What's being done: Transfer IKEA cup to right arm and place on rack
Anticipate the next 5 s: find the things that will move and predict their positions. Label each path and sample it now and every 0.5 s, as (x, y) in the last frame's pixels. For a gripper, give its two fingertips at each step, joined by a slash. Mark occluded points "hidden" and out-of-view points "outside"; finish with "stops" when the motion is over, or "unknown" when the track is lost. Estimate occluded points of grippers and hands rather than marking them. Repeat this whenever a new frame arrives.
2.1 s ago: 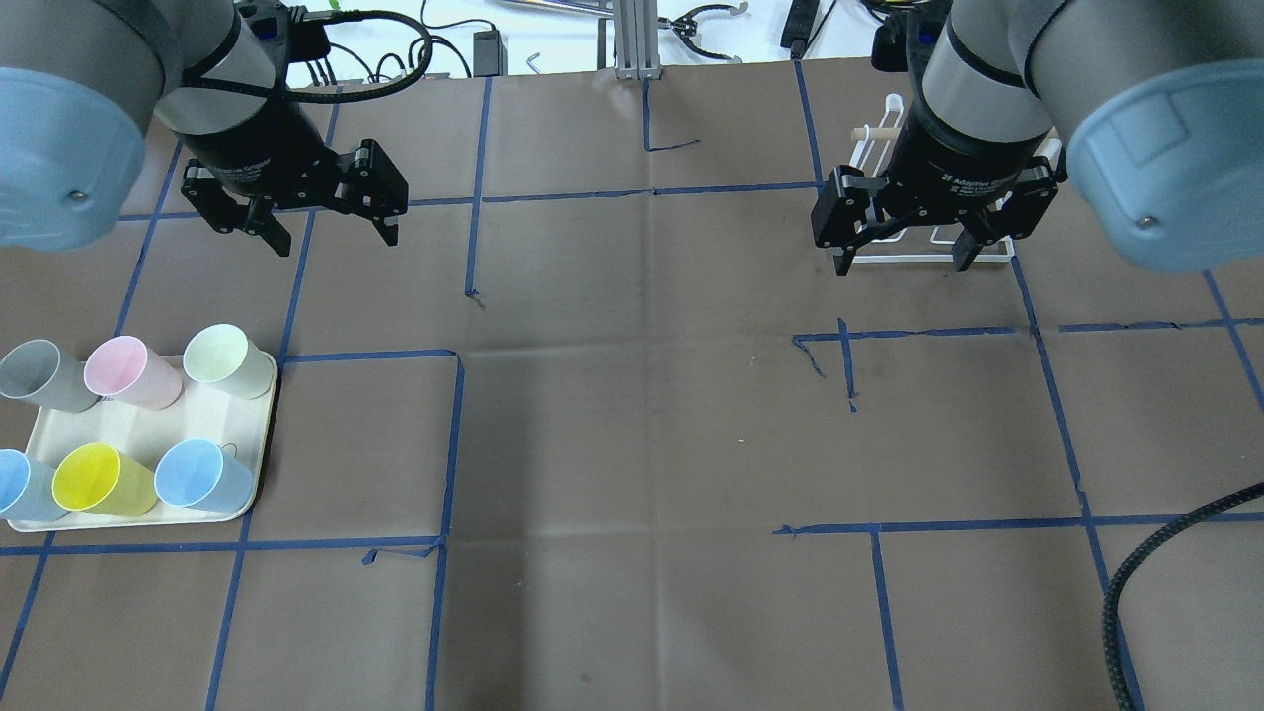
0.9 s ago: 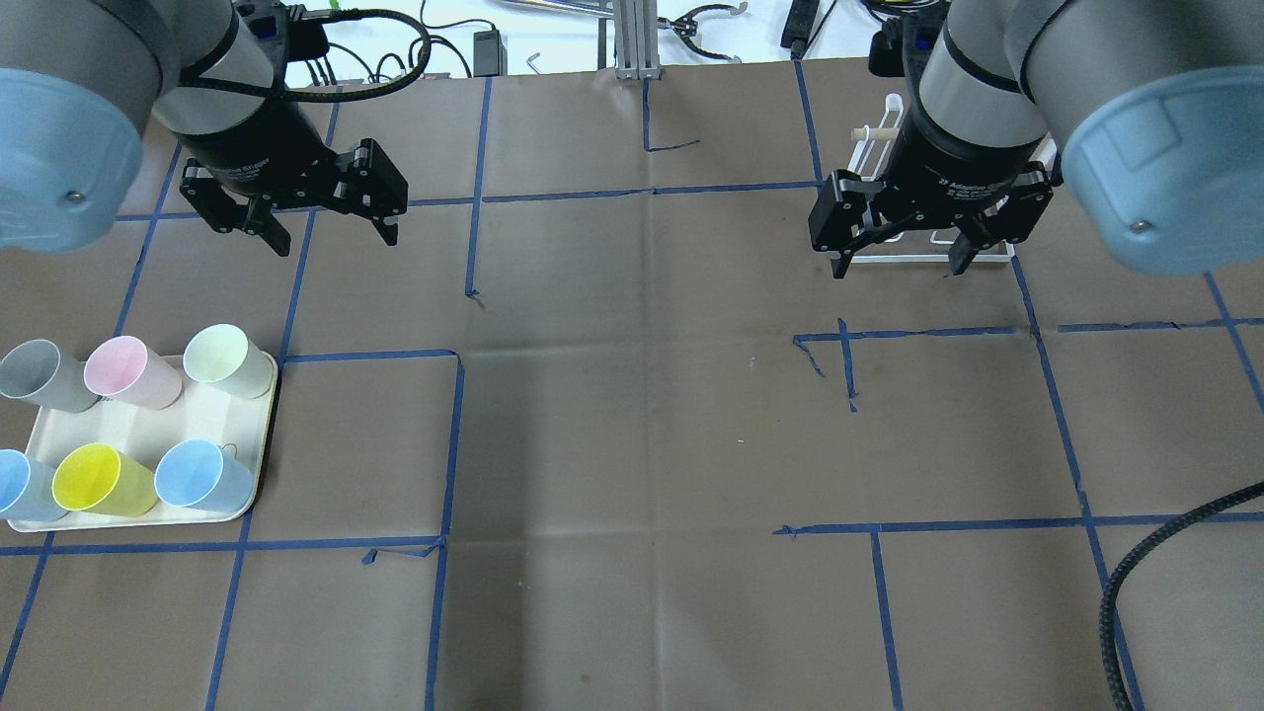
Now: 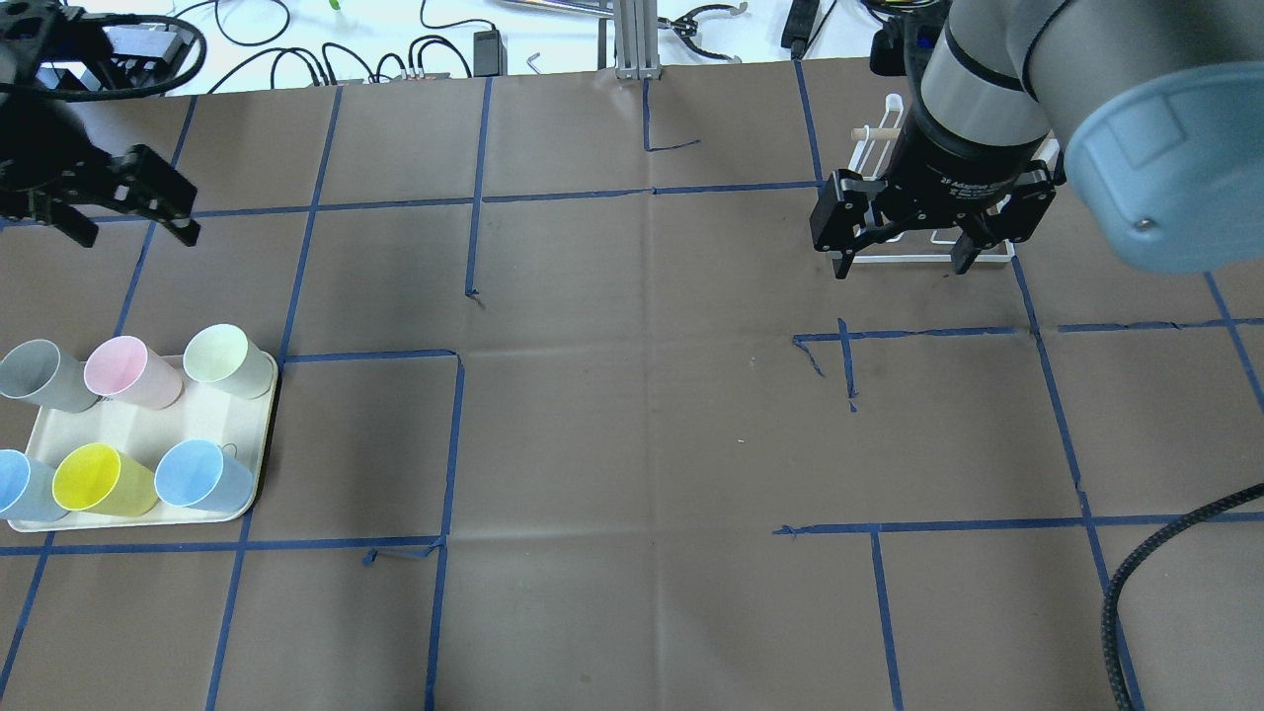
white plastic cup: (229, 361) (229, 361) (229, 361) (229, 361) (229, 361) (226, 360) (202, 351) (178, 342) (156, 284) (261, 189) (388, 86)
robot's left gripper: (99, 240)/(194, 238) (52, 291)/(141, 291) (115, 326)/(196, 323) (178, 333)/(252, 333) (207, 349)/(277, 351) (206, 350)/(274, 353) (237, 358)/(252, 358) (218, 346)/(219, 346) (157, 270)/(159, 270) (268, 179)/(270, 179) (394, 78)/(395, 78)
robot's right gripper: (841, 271)/(949, 268) (840, 273)/(947, 271) (837, 274)/(944, 272) (836, 276)/(943, 274) (836, 275)/(943, 273) (808, 258)/(910, 261) (753, 236)/(843, 246) (699, 199)/(775, 230) (685, 162)/(735, 229) (677, 154)/(708, 238) (665, 158)/(689, 247)

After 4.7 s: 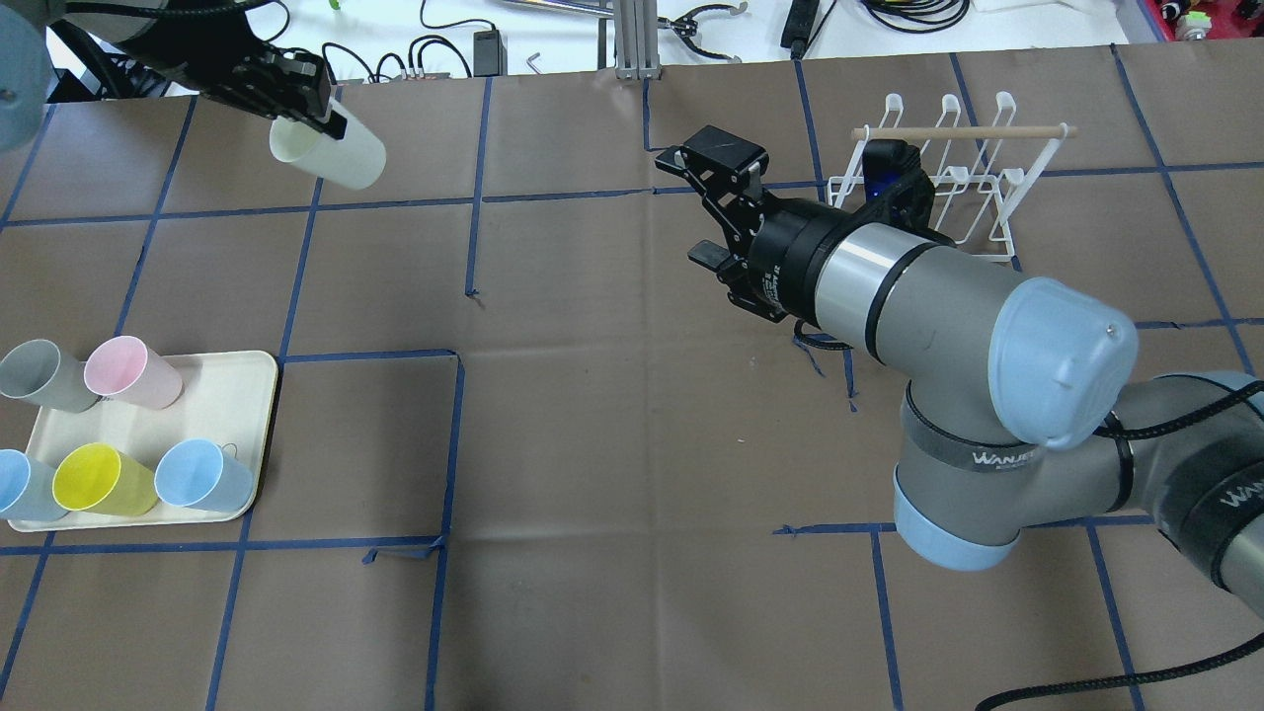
white plastic cup: (328, 148) (425, 53) (477, 73) (542, 165) (563, 199) (577, 213) stops
robot's left gripper: (333, 136)/(334, 135) (428, 55)/(429, 55) (497, 105)/(498, 106) (540, 198)/(541, 200) (561, 240)/(562, 242) (565, 244)/(566, 245) (579, 250)/(580, 252) (580, 250)/(581, 252) (579, 249)/(580, 250) (576, 242)/(579, 246) (540, 212)/(576, 257)
robot's right gripper: (666, 158)/(695, 244) (669, 163)/(688, 254) (682, 207)/(695, 291) (690, 223)/(702, 304) (686, 205)/(688, 291) (656, 181)/(657, 269) (617, 160)/(618, 249) (610, 150)/(611, 238) (598, 160)/(601, 237) stops

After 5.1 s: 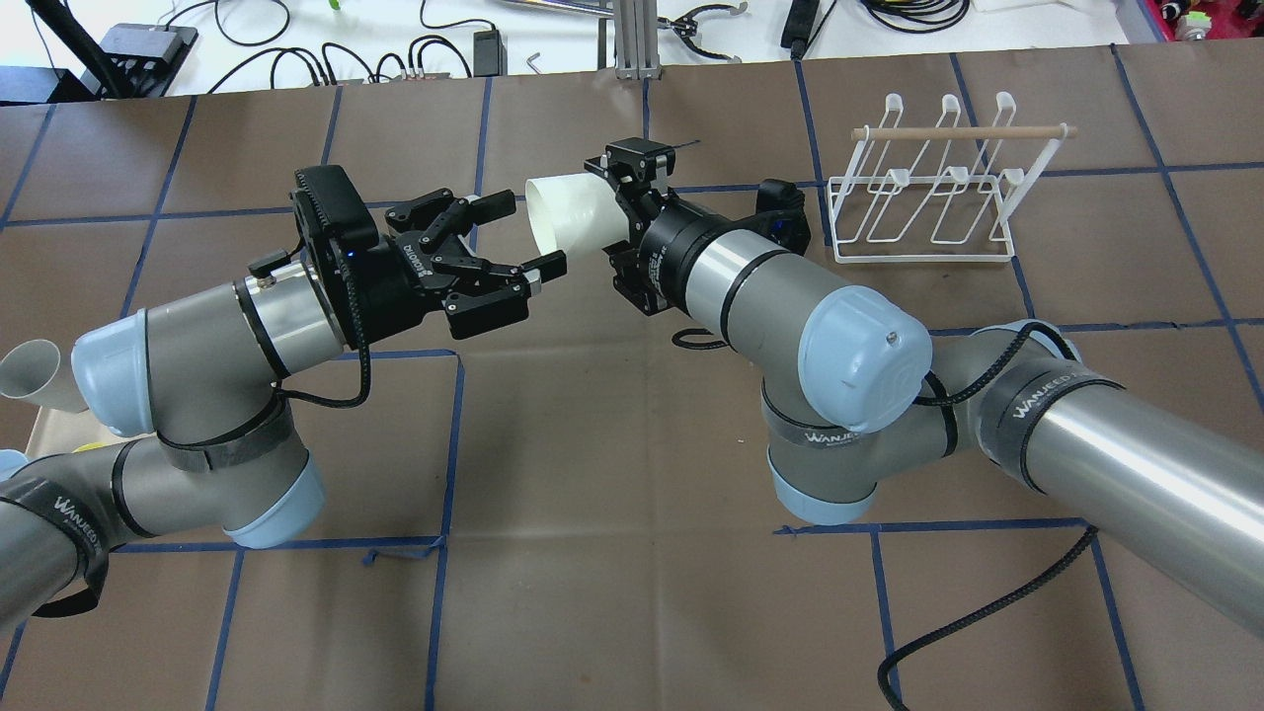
white plastic cup: (583, 213) (609, 190) (670, 136) (772, 81) hidden hidden hidden (885, 81) (879, 109) (881, 122) (881, 124)
robot's left gripper: (520, 202)/(564, 252) (390, 155)/(445, 191) (312, 123)/(379, 124) (308, 135)/(389, 119) (260, 214)/(357, 195) (236, 244)/(339, 230) (140, 330)/(239, 323) (94, 394)/(187, 393) (148, 429)/(231, 431) (161, 463)/(238, 463) (180, 470)/(252, 469)
robot's right gripper: (593, 164)/(596, 228) (622, 135)/(627, 197) (733, 48)/(752, 102) outside/(878, 33) outside outside (886, 17)/(939, 24) (875, 48)/(925, 54) (871, 60)/(926, 67) (865, 55)/(937, 64) (875, 4)/(953, 14)

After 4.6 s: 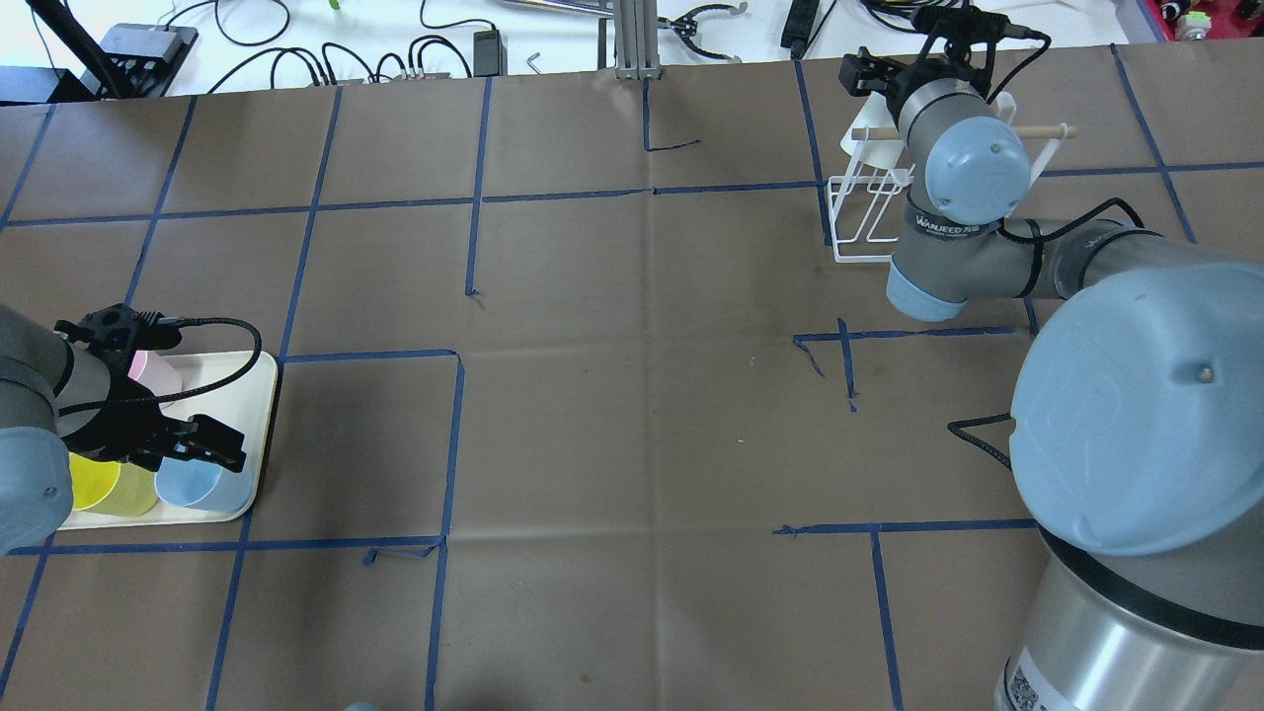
light blue plastic cup: (203, 476) (203, 476) (203, 476) (184, 419) (156, 338) (199, 238) (338, 110) (431, 47) (470, 53) (520, 140) (563, 174)
robot's left gripper: (163, 464)/(240, 464) (181, 471)/(253, 470) (182, 476)/(246, 476) (202, 473)/(208, 473) (166, 393)/(168, 393) (203, 221)/(205, 221) (350, 105)/(351, 105) (435, 55)/(437, 56) (488, 104)/(489, 105) (525, 181)/(526, 183) (580, 222)/(582, 224)
robot's right gripper: (865, 52)/(938, 61) outside/(955, 3) outside outside outside/(795, 57) (734, 54)/(759, 140) (720, 96)/(724, 185) (725, 97)/(727, 186) (725, 104)/(728, 193) (721, 108)/(721, 199) (707, 112)/(701, 205)

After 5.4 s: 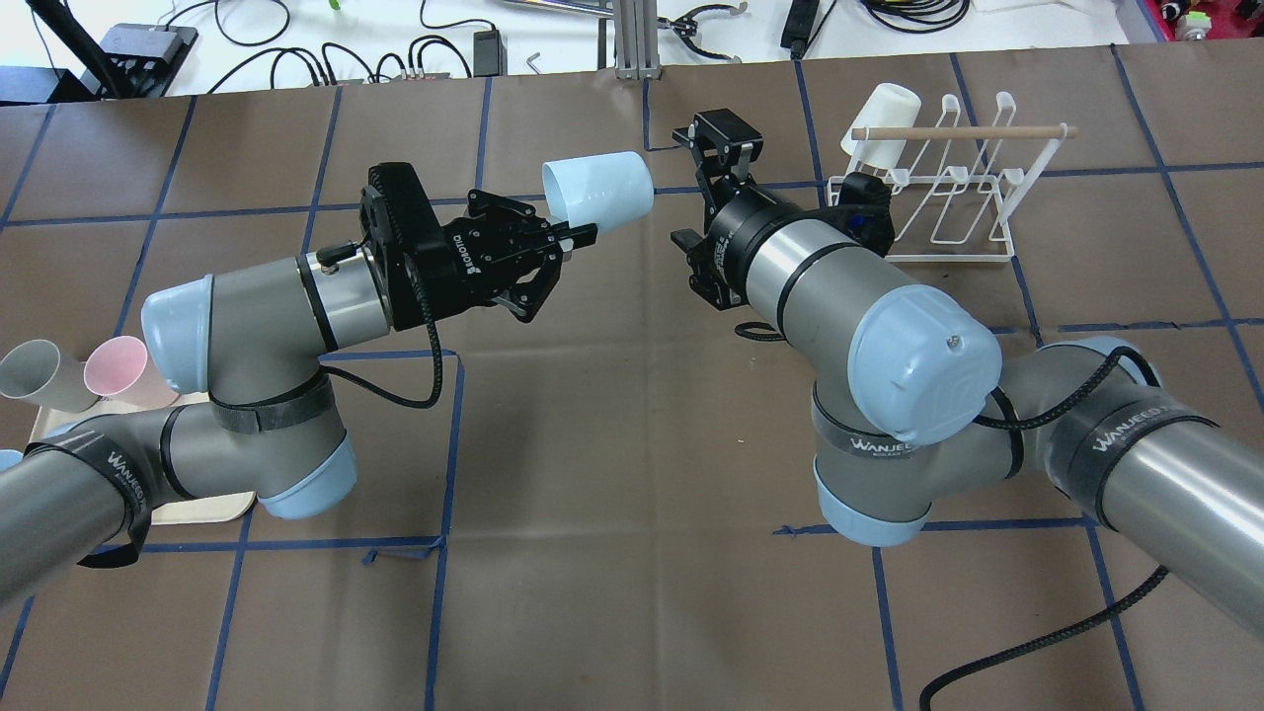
light blue plastic cup: (598, 190) (598, 190) (598, 190) (598, 190) (598, 190) (593, 186) (593, 186) (637, 156) (681, 126) (738, 93) (871, 36)
robot's left gripper: (594, 227)/(595, 229) (594, 227)/(595, 229) (594, 227)/(595, 228) (594, 226)/(595, 228) (593, 226)/(594, 228) (593, 226)/(594, 227) (588, 216)/(597, 230) (538, 183)/(579, 242) (408, 141)/(459, 189) (330, 93)/(393, 104) (324, 127)/(401, 117)
robot's right gripper: (682, 138)/(679, 231) (663, 143)/(663, 236) (640, 138)/(643, 233) (615, 133)/(621, 226) (608, 131)/(615, 221) (606, 141)/(611, 214) (605, 146)/(611, 212) (605, 144)/(610, 210) (634, 102)/(640, 169) (744, 40)/(767, 99) outside/(900, 19)

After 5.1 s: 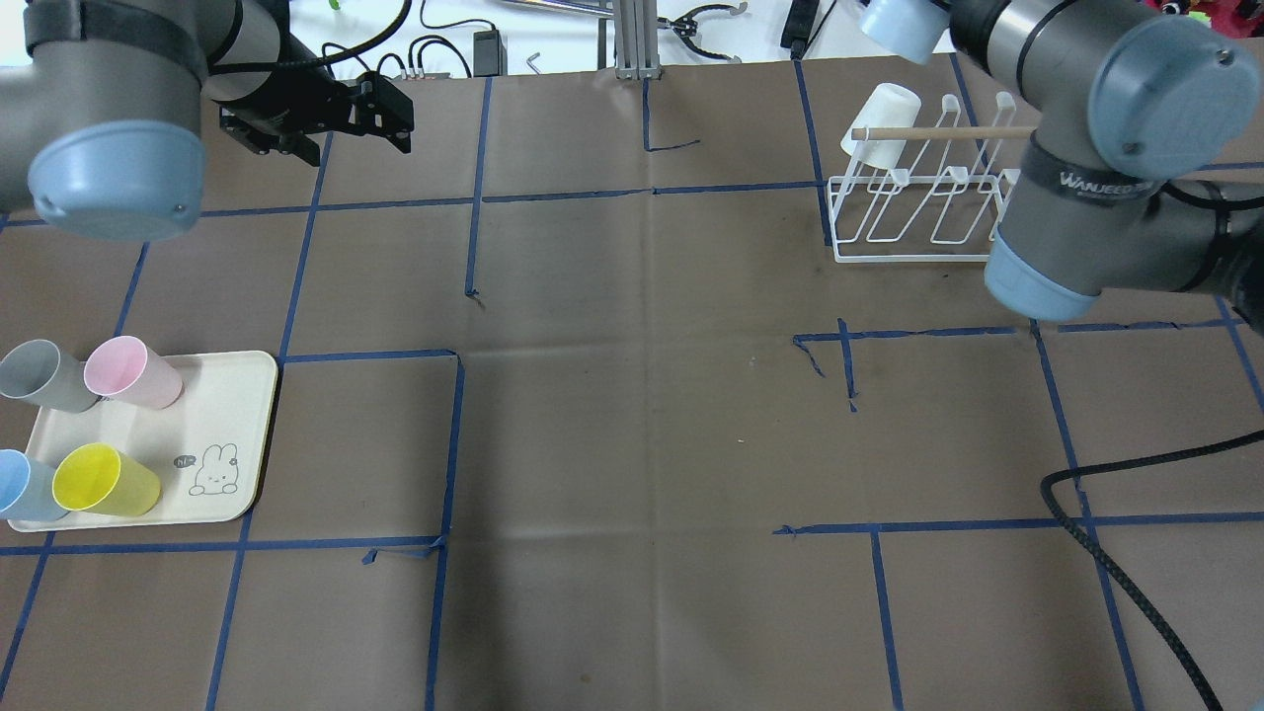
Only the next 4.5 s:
light blue plastic cup: (909, 20) (1019, 16) (1039, 14) (1038, 30) (1033, 49) (1026, 63) (1019, 77) (1002, 107) (988, 127) (987, 126)
robot's left gripper: (320, 155)/(403, 143) (294, 221)/(391, 210) (282, 234)/(381, 227) stops
robot's right gripper: outside outside outside outside (1020, 12)/(1075, 18) (1011, 29)/(1065, 35) (1001, 52)/(1054, 58) (993, 52)/(1066, 61) (996, 44)/(1070, 53) (999, 15)/(1077, 25)

